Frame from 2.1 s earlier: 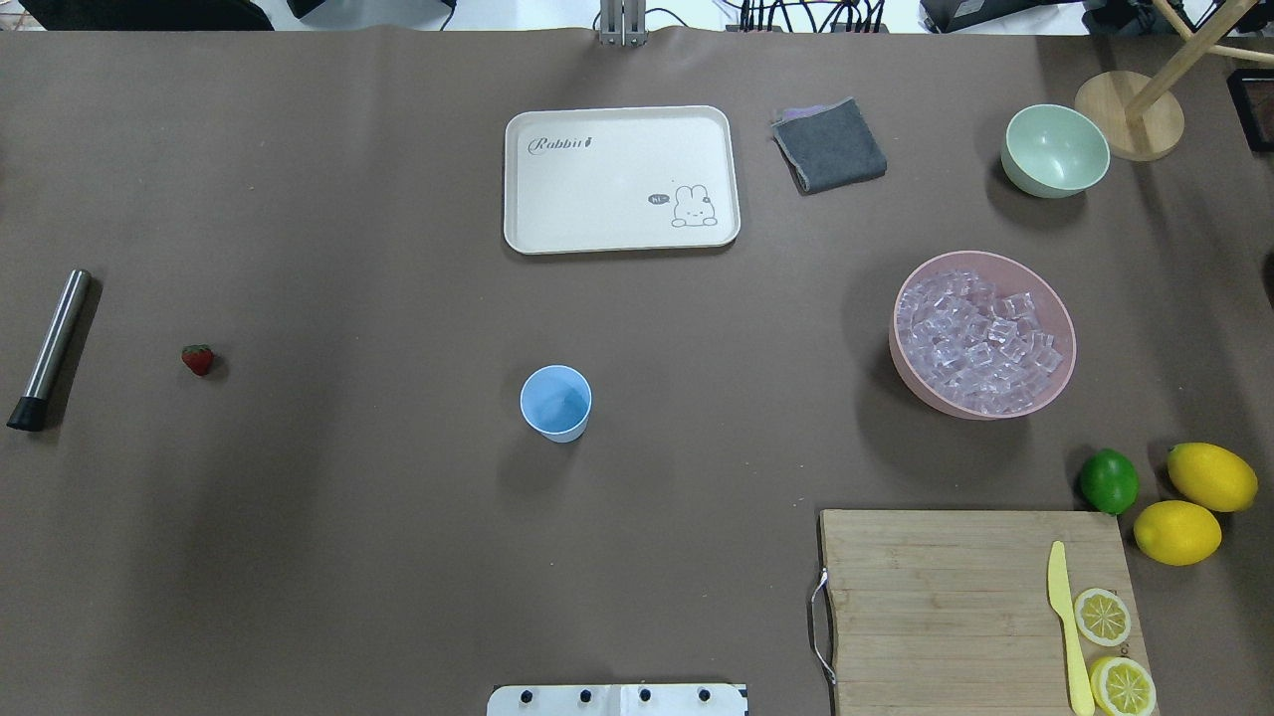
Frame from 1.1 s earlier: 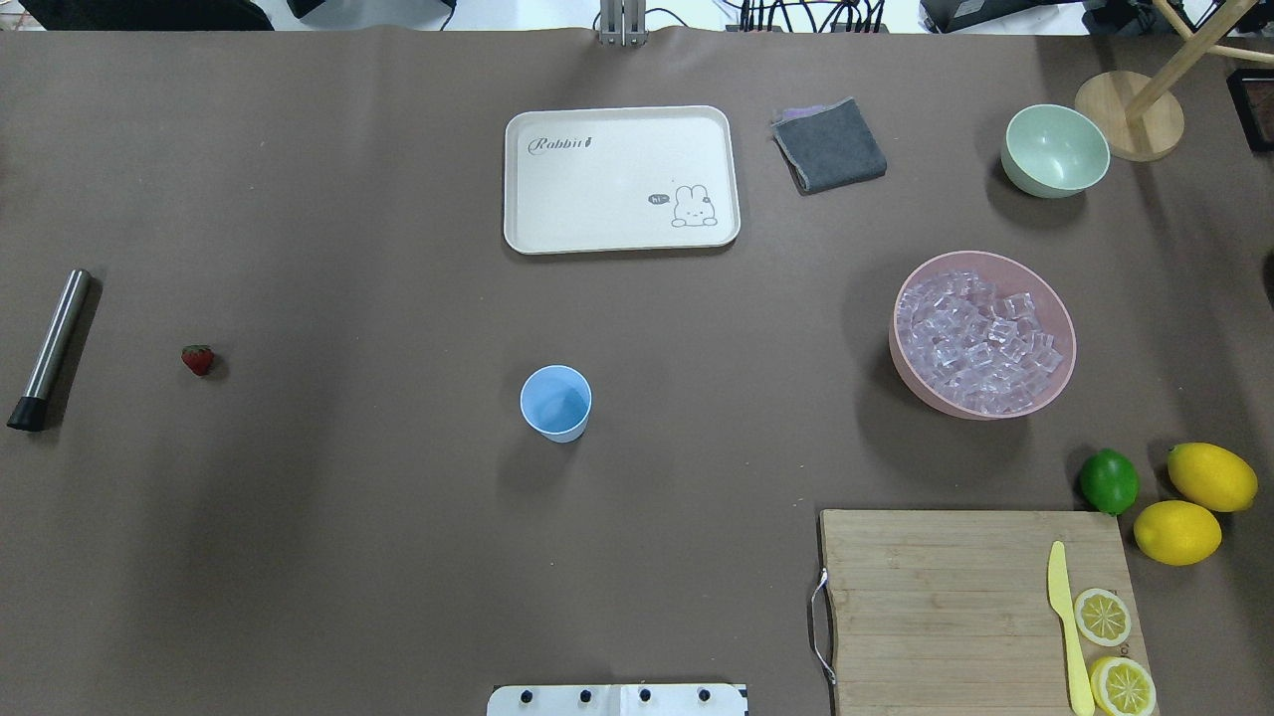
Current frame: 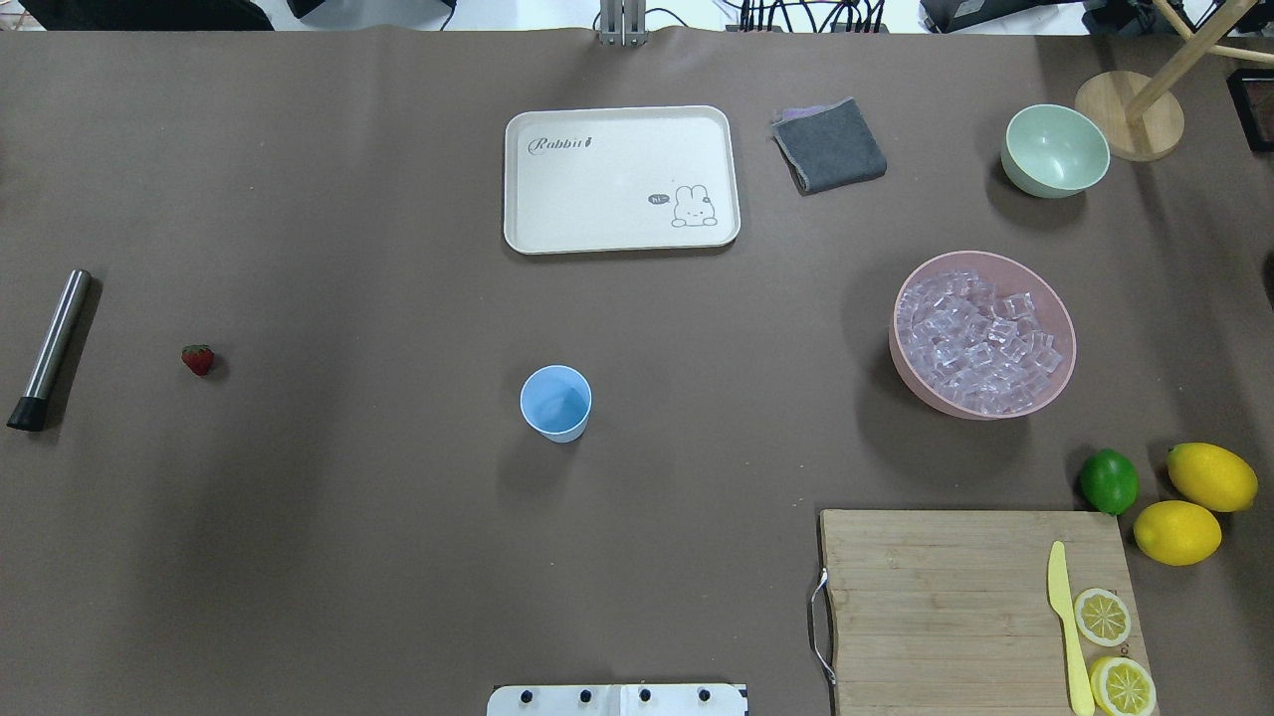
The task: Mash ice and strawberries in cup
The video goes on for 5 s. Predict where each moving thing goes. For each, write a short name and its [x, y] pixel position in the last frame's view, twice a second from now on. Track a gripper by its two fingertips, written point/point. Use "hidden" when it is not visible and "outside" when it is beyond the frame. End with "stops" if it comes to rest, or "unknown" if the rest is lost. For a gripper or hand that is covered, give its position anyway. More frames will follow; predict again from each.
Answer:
robot's right gripper: outside outside outside outside outside [1263, 221]/outside [1093, 217]/[1166, 221] [1000, 246]/[1071, 241] [938, 296]/[1006, 283] [931, 322]/[998, 307] [933, 329]/[999, 316]

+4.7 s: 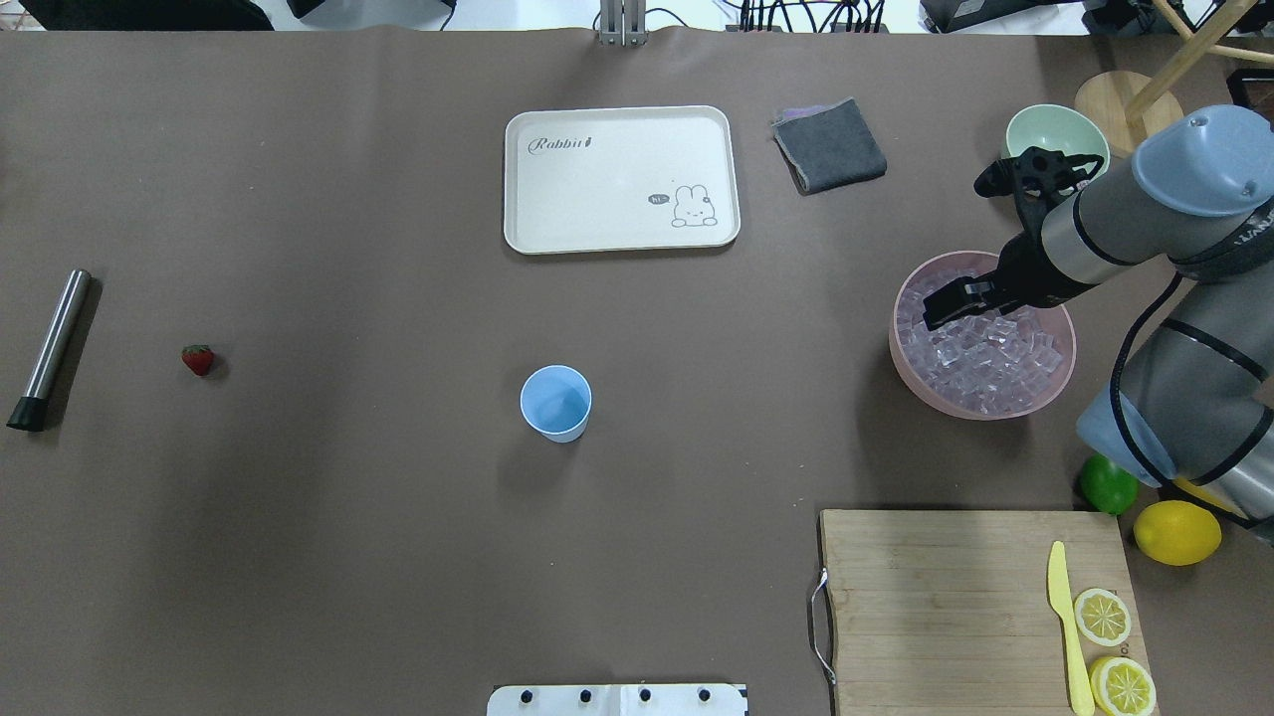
clear ice cube: [930, 324] [930, 324] [930, 324] [930, 324] [930, 324] [930, 324] [934, 309] [942, 281] [845, 286] [680, 310] [564, 346]
robot's right gripper: [934, 325]/[1001, 311] [933, 331]/[998, 318] [935, 334]/[998, 322] [932, 330]/[986, 318] [920, 323]/[972, 311] [922, 323]/[967, 314] [929, 318]/[951, 313] [944, 276]/[966, 272] [884, 232]/[908, 231] [696, 276]/[722, 273] [586, 333]/[612, 328]

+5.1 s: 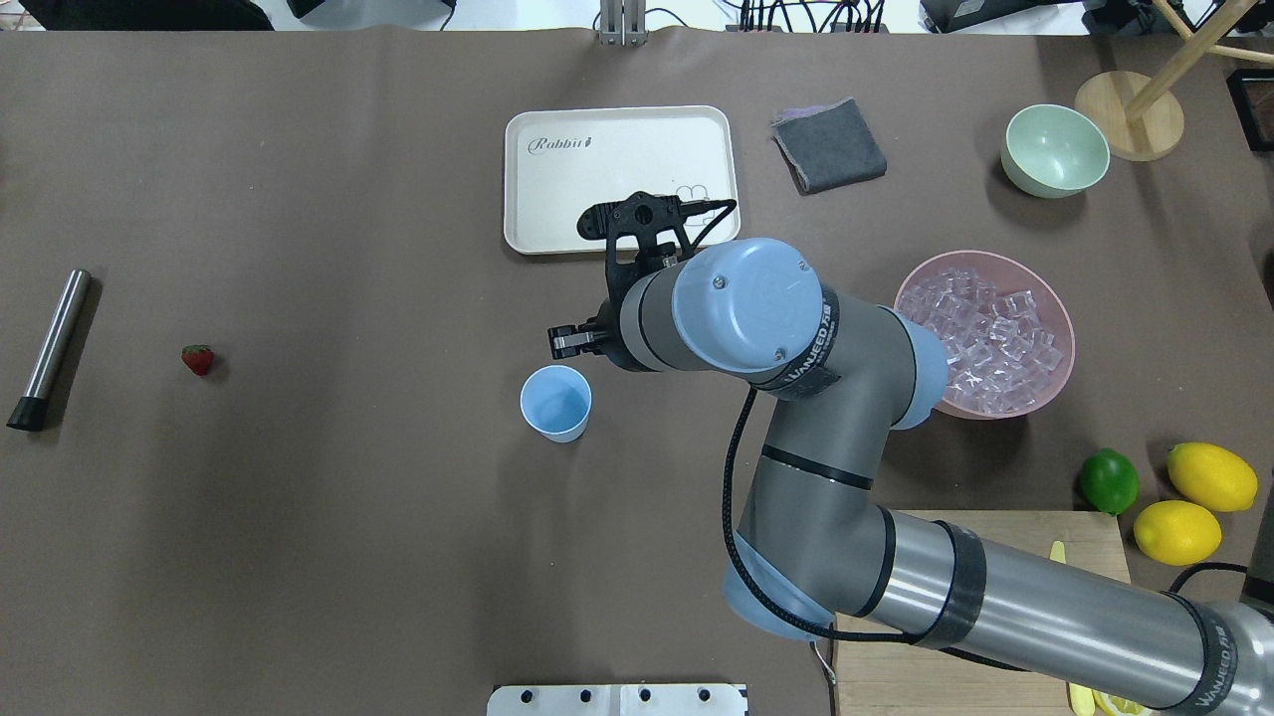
clear ice cube: [557, 352] [534, 392] [544, 405] [553, 412] stops
robot's right gripper: [583, 338]/[609, 333] [559, 374]/[584, 368] [553, 378]/[579, 371] [521, 378]/[583, 364] [607, 312]/[686, 304] [799, 258]/[874, 256] [917, 279]/[991, 275] [951, 319]/[1019, 310] [934, 343]/[981, 335] [937, 351]/[979, 341] [932, 361]/[967, 352]

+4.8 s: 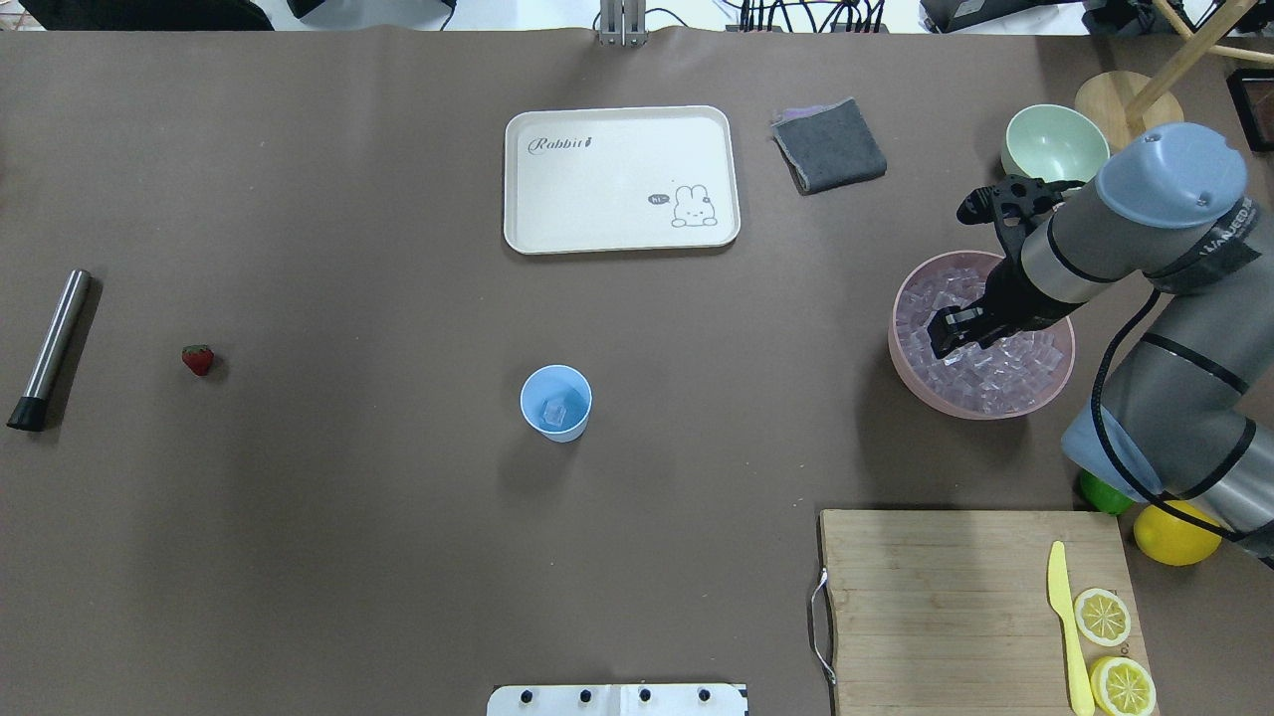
clear ice cube: [948, 354] [945, 356] [943, 359] [937, 348] [917, 302] [830, 269] [619, 343] [534, 384] [520, 397] [525, 406] [561, 409]
robot's right gripper: [937, 356]/[974, 347] [932, 362]/[963, 354] [939, 361]/[957, 356] [945, 344]/[962, 340] [915, 287]/[931, 284] [733, 273]/[752, 272] [606, 346]/[626, 344] [557, 361]/[576, 358] [548, 376]/[567, 372] [525, 386]/[589, 375] [594, 291]/[677, 286]

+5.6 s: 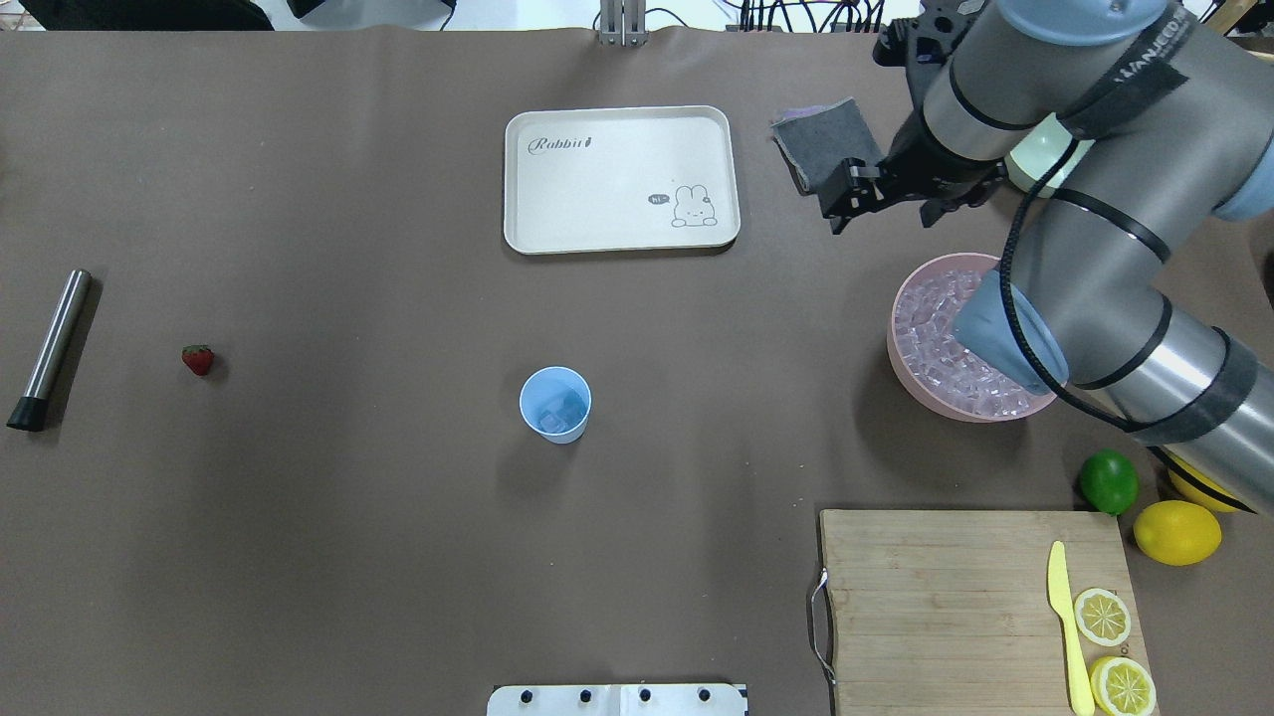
robot's right gripper: [831, 227]/[914, 220] [934, 272]/[1014, 253] [967, 297]/[1044, 276] [956, 308]/[1015, 292] [939, 309]/[998, 297] [925, 311]/[981, 310] [949, 284]/[1006, 317] [943, 280]/[986, 333] [906, 294]/[941, 349] stops

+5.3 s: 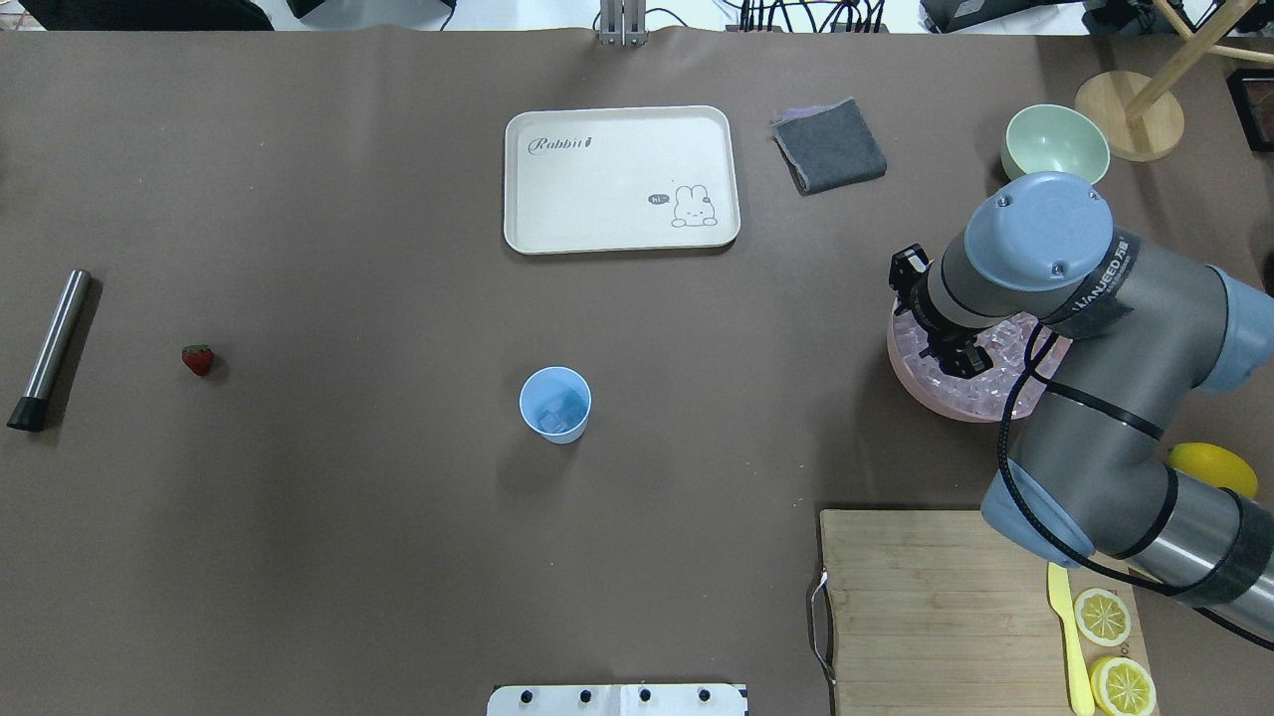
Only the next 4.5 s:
robot's right gripper: [905, 311]/[930, 352] [922, 316]/[945, 355] [925, 317]/[948, 357] [919, 317]/[943, 358] [914, 321]/[938, 362] [909, 327]/[934, 368] [906, 333]/[931, 373] [903, 338]/[928, 378] [904, 345]/[928, 385] [910, 356]/[925, 382]

